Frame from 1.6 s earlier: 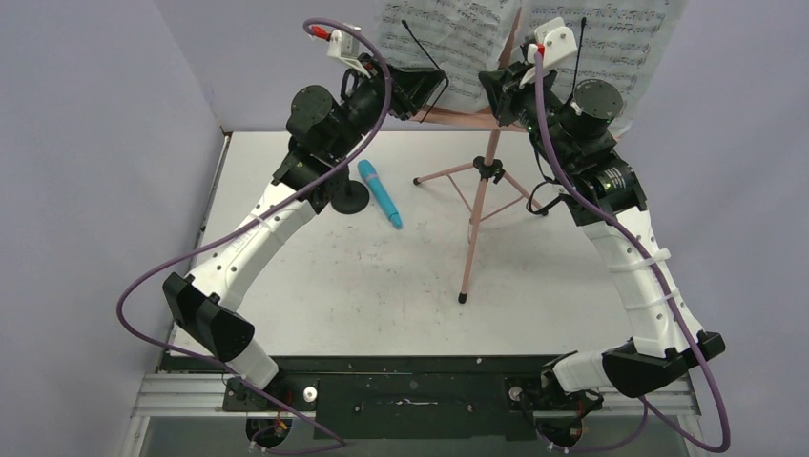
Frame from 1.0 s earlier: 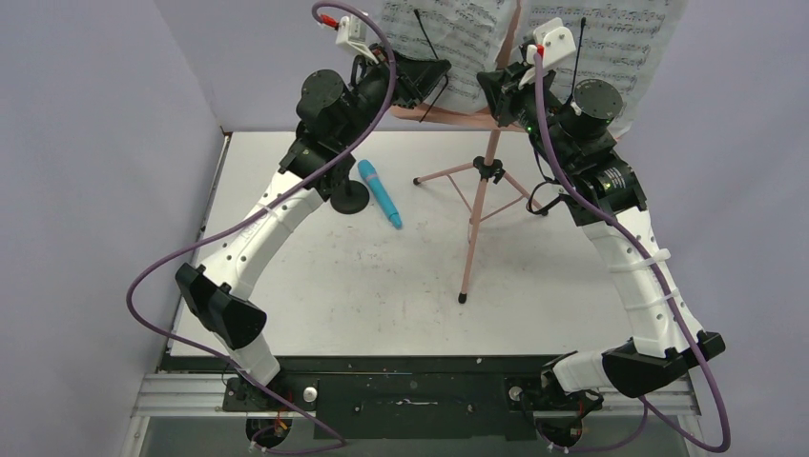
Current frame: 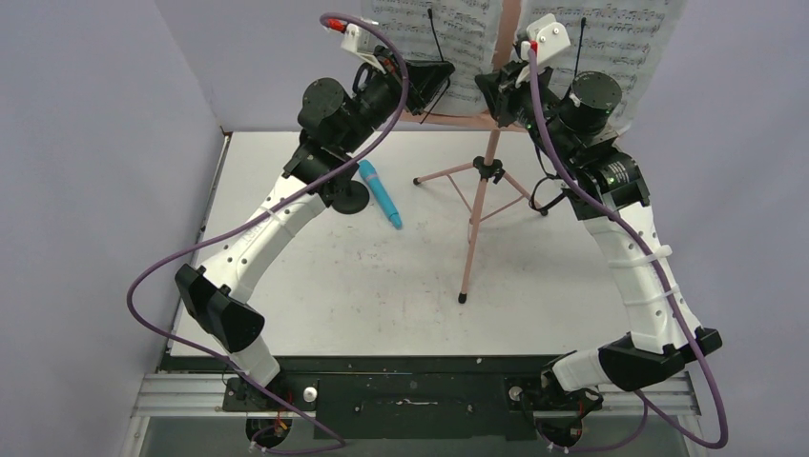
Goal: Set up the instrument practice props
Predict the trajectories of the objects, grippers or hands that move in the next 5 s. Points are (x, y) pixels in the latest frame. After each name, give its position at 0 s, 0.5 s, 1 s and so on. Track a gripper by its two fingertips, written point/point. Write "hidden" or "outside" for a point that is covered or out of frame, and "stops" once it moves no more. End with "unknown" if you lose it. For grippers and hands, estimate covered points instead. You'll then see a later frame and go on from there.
black microphone stand: (346, 178) (346, 178) (346, 178) (346, 178) (346, 178) (346, 178) (346, 178) (346, 178) (346, 178) (341, 196) (334, 227)
robot's left gripper: (453, 64)/(453, 64) (454, 66)/(457, 68) (439, 86)/(453, 92) (390, 125)/(414, 136) (363, 197)/(389, 202) (334, 207)/(364, 205) (325, 151)/(359, 142) (331, 145)/(361, 137) (338, 151)/(352, 148) (328, 168)/(343, 166) (322, 200)/(337, 202)
robot's right gripper: (476, 77)/(477, 77) (473, 79)/(476, 77) (471, 90)/(487, 81) (466, 125)/(500, 102) (461, 194)/(490, 168) (451, 239)/(476, 222) (449, 254)/(473, 243) (448, 257)/(471, 247) (448, 259)/(471, 251) (447, 264)/(470, 255) (439, 266)/(463, 257)

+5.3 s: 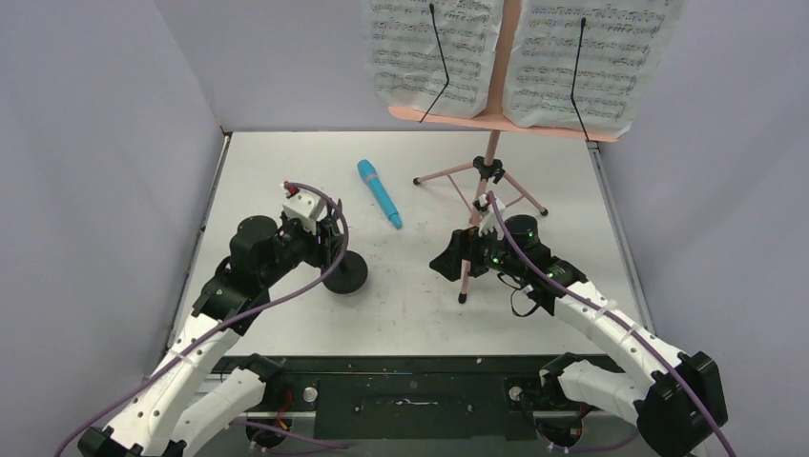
blue toy microphone: (379, 193) (379, 193) (379, 193) (379, 193) (379, 193) (379, 193) (379, 194) (383, 203) (406, 240) (406, 251) (405, 258)
black microphone stand: (341, 254) (354, 276) (366, 293) stops
robot's left gripper: (331, 226)/(344, 233) (350, 250)/(359, 261) (360, 260)/(370, 284) (356, 244)/(373, 283) (326, 232)/(355, 266) stops
robot's right gripper: (431, 264)/(454, 254) (413, 262)/(436, 252) (403, 255)/(427, 242) (397, 245)/(422, 232) (379, 211)/(407, 198) (370, 204)/(398, 189) (372, 210)/(393, 197) (385, 217)/(393, 211) (406, 264)/(425, 252) (392, 246)/(413, 232) (394, 251)/(408, 241)

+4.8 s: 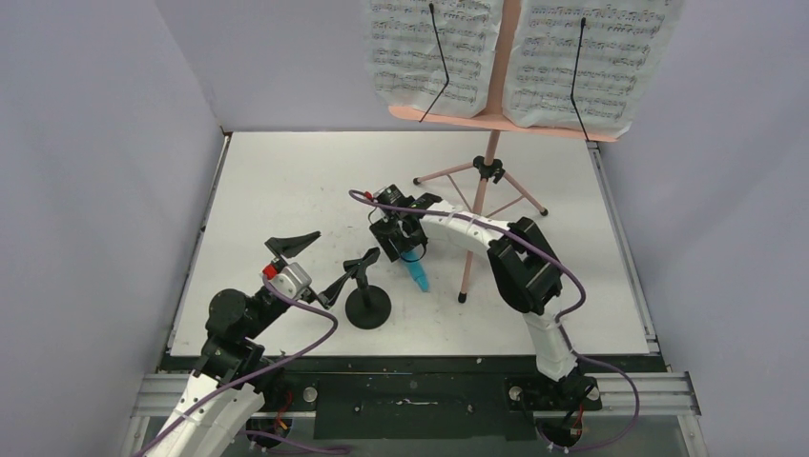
blue toy microphone: (406, 258) (405, 258) (411, 242) (423, 230) (441, 224) (453, 214) (450, 212) (448, 213) (448, 217) (450, 227) (447, 249)
black microphone stand: (367, 293) (367, 293) (367, 293) (367, 293) (367, 293) (367, 293) (367, 293) (367, 292) (371, 295) (390, 309) (393, 314)
robot's left gripper: (324, 234)/(354, 268) (324, 234)/(354, 268) (324, 234)/(354, 267) (322, 233)/(353, 266) (320, 231)/(351, 262) (330, 237)/(358, 267) (341, 244)/(366, 268) (353, 255)/(374, 275) (362, 261)/(374, 275) (388, 277)/(393, 293) (392, 269)/(399, 301)
robot's right gripper: (395, 255)/(414, 243) (393, 248)/(404, 241) (399, 247)/(408, 241) (410, 222)/(421, 216) (429, 222)/(441, 216) (443, 212)/(454, 206) (437, 212)/(448, 206) (435, 212)/(446, 206) (437, 215)/(448, 209) (436, 226)/(446, 218) (435, 252)/(443, 241)

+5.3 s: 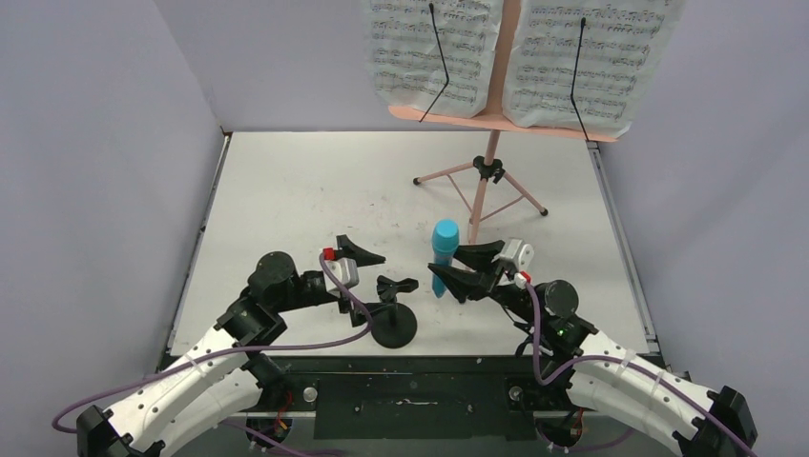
blue toy microphone: (444, 255) (435, 259) (431, 258) (418, 263) stops
robot's left gripper: (388, 263)/(396, 302) (389, 269)/(397, 306) (394, 284)/(396, 292) (393, 282)/(396, 293) (393, 282)/(396, 294) (390, 270)/(398, 309) (389, 269)/(397, 311) (384, 265)/(394, 308) (373, 261)/(387, 304) (353, 242)/(379, 272) (347, 226)/(380, 242)
robot's right gripper: (431, 261)/(438, 249) (424, 266)/(429, 253) (417, 266)/(423, 253) (407, 271)/(412, 259) (405, 273)/(410, 260) (404, 273)/(409, 261) (397, 288)/(411, 252) (399, 289)/(412, 256) (419, 295)/(436, 264) (443, 277)/(469, 259) (451, 258)/(482, 246)

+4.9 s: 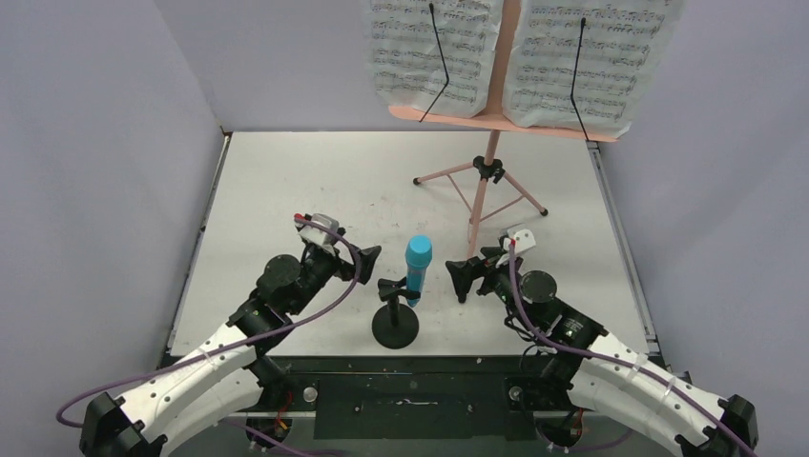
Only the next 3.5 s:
robot's left gripper: (347, 229)/(380, 245) (320, 204)/(354, 209) (296, 216)/(330, 213) (283, 227)/(318, 225) (283, 235)/(318, 235) (271, 243)/(306, 242) (270, 232)/(305, 232) (268, 234)/(302, 231)
robot's right gripper: (449, 261)/(479, 248) (476, 237)/(504, 233) (518, 217)/(546, 223) (528, 232)/(557, 239) (531, 228)/(561, 235) (529, 233)/(560, 239) (521, 236)/(553, 238) (520, 228)/(553, 231)

